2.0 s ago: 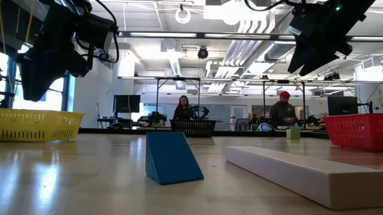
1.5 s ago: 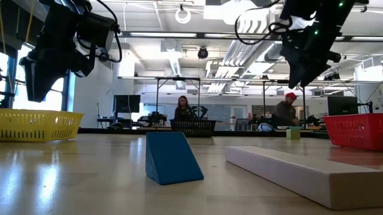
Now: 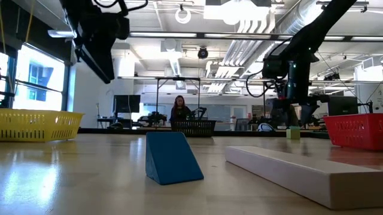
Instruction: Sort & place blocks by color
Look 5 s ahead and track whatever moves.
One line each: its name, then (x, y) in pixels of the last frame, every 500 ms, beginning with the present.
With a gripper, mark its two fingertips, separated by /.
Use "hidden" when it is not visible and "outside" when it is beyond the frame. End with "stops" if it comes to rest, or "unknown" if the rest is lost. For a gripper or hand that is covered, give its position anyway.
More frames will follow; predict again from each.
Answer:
green cube block: (293, 134) (293, 134) (273, 129) (239, 116) (220, 99) (206, 101) (202, 107) (200, 108) hidden hidden hidden
robot's left gripper: (109, 83)/(112, 80) (113, 79)/(114, 75) (113, 79)/(114, 75) (113, 79)/(114, 75) (112, 79)/(113, 75) (104, 77)/(103, 70) (69, 72)/(63, 62) (25, 61)/(13, 45) outside outside outside
robot's right gripper: (288, 128)/(302, 126) (287, 136)/(300, 134) (275, 135)/(281, 135) (227, 111)/(232, 114) (212, 88)/(216, 91) (202, 97)/(206, 100) (194, 105)/(199, 107) (193, 105)/(201, 108) (187, 98)/(195, 103) stops

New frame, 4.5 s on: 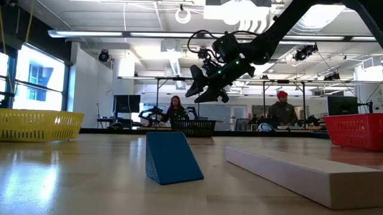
blue block: hidden hidden hidden hidden hidden hidden (33, 99) (54, 91) (50, 96) (48, 98) (41, 110)
robot's left gripper: outside outside outside outside outside outside (45, 85)/(40, 87) (57, 85)/(55, 88) (52, 91)/(52, 93) (49, 93)/(48, 95) (53, 94)/(53, 97)
robot's right gripper: (185, 96)/(193, 101) (185, 96)/(193, 101) (185, 96)/(193, 101) (187, 88)/(194, 94) (210, 79)/(215, 85) (228, 81)/(231, 89) (239, 73)/(242, 83) (272, 80)/(275, 85) (355, 103)/(354, 103) outside outside

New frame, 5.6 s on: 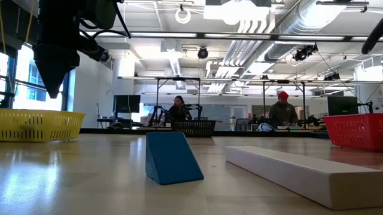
small green block: hidden hidden hidden hidden hidden (224, 67) (206, 54) (202, 49) (201, 50) (200, 57) (199, 72)
robot's left gripper: (54, 93)/(54, 98) (54, 93)/(54, 98) (48, 94)/(48, 98) (51, 96)/(49, 99) (71, 89)/(70, 86) (142, 61)/(146, 50) (173, 50)/(180, 38) (186, 41)/(193, 30) (188, 41)/(194, 30) (173, 54)/(179, 48) (156, 60)/(160, 55)
robot's right gripper: outside outside outside (377, 119)/(379, 121) (280, 90)/(280, 91) (223, 72)/(223, 72) (208, 60)/(209, 56) (202, 52)/(202, 47) (200, 49)/(201, 43) (200, 63)/(203, 60) (196, 74)/(200, 74)

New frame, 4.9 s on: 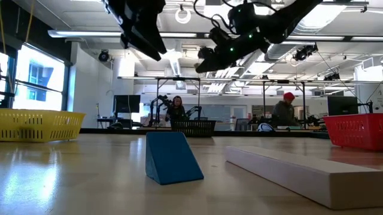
small green block: (199, 67) (199, 90) (200, 101) (200, 104) (201, 106) hidden hidden hidden hidden hidden hidden
robot's left gripper: (161, 59)/(165, 54) (125, 69)/(126, 65) (79, 65)/(72, 59) outside outside outside outside outside outside outside (17, 146)/outside
robot's right gripper: (197, 70)/(200, 70) (196, 96)/(200, 96) (200, 103)/(204, 104) (199, 102)/(203, 103) (197, 108)/(202, 110) (194, 102)/(202, 107) (193, 100)/(201, 105) (193, 100)/(201, 105) (188, 91)/(193, 98) (187, 70)/(187, 82) (186, 64)/(180, 75)

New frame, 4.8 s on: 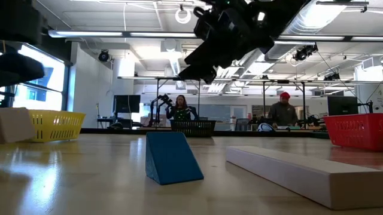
plain wooden block: (11, 125) (92, 130) (158, 108) (190, 88) (204, 79) (226, 94) (283, 96) (339, 83) (381, 93) hidden hidden
red plastic basket: (357, 131) (357, 131) (357, 131) (357, 131) (357, 131) (357, 131) (357, 131) (357, 131) (358, 129) (359, 120) (357, 131)
robot's left gripper: outside (81, 140)/(72, 144) (148, 124)/(143, 126) (187, 101)/(186, 101) (200, 94)/(199, 94) (198, 99)/(199, 99) (198, 99)/(199, 100) (197, 100)/(198, 101) stops
robot's right gripper: (185, 63)/(180, 76) (186, 65)/(179, 74) (190, 68)/(184, 73) (198, 77)/(194, 78) (199, 82)/(198, 83) (222, 105)/(222, 103) (277, 100)/(278, 98) (337, 88)/(337, 85) outside outside outside

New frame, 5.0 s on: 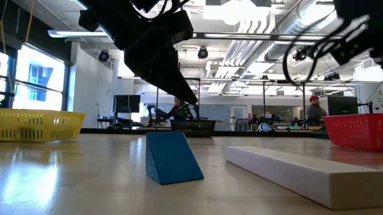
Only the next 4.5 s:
long green block: hidden hidden hidden hidden hidden hidden hidden (338, 119) (255, 101) (203, 84)
robot's left gripper: (195, 102)/(196, 102) (195, 102)/(196, 102) (195, 102)/(196, 102) (195, 102)/(196, 102) (193, 104)/(194, 104) (193, 104)/(193, 105) (193, 104)/(192, 106) (182, 111)/(181, 117) (164, 81)/(163, 84) (155, 70)/(153, 70)
robot's right gripper: outside outside outside outside outside outside outside (351, 129)/(343, 125) (251, 105)/(251, 103) (198, 84)/(201, 84)

